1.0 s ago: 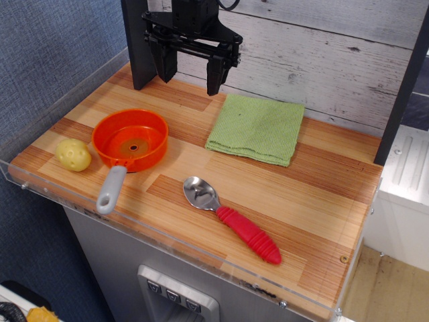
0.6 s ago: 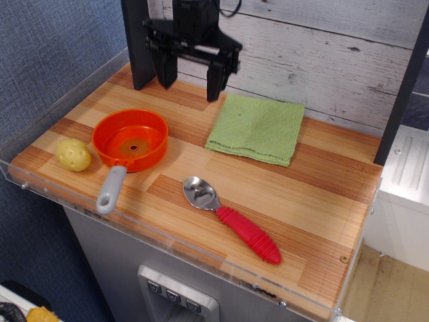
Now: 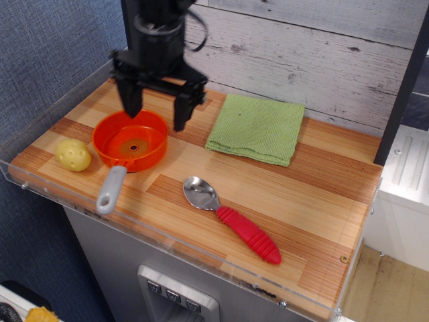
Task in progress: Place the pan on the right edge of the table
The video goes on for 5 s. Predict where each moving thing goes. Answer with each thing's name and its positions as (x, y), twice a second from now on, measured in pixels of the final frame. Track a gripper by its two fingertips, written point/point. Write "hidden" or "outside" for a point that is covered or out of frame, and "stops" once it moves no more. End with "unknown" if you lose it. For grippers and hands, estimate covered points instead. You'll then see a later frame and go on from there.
orange pan with grey handle: (127, 148) (127, 148) (127, 148) (126, 147) (126, 140) (136, 121) (185, 107) (241, 129) (294, 160) (306, 185) (308, 196)
black robot gripper: (133, 117)/(179, 131) (131, 139)/(172, 151) (137, 155)/(176, 167) (148, 155)/(164, 161) (149, 144)/(161, 150) (163, 127)/(174, 133) (215, 117)/(227, 123) (270, 139)/(284, 145) (319, 167)/(332, 172) (333, 192)/(346, 196) (334, 203)/(347, 207)

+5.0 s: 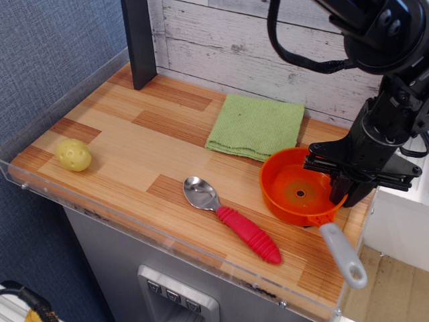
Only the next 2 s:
black robot gripper: (334, 203)/(347, 207) (319, 195)/(359, 203) (307, 154)/(367, 159) (235, 108)/(289, 123) (144, 81)/(195, 96)

